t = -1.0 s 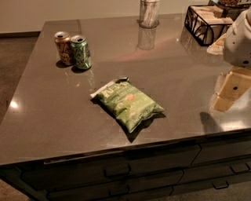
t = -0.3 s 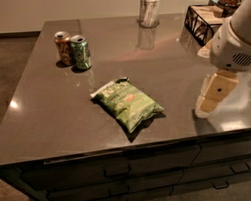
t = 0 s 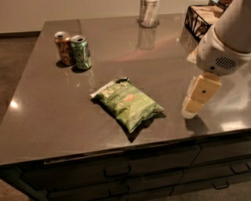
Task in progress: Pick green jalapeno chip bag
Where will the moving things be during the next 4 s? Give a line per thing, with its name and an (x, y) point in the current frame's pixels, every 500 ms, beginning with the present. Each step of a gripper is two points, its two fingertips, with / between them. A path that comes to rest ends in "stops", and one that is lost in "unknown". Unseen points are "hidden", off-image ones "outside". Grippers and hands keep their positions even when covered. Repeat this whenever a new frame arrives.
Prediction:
green jalapeno chip bag: (127, 104) (127, 104) (127, 104) (127, 104) (126, 104) (129, 100) (133, 97) (138, 85) (144, 73)
robot gripper: (187, 116)/(190, 93) (165, 118)/(168, 95) (145, 120)/(149, 97) (138, 122)/(141, 99) (134, 124)/(138, 102) (141, 109)/(143, 98) (147, 93)/(148, 95) (154, 79)/(155, 81) (160, 65)/(162, 68)

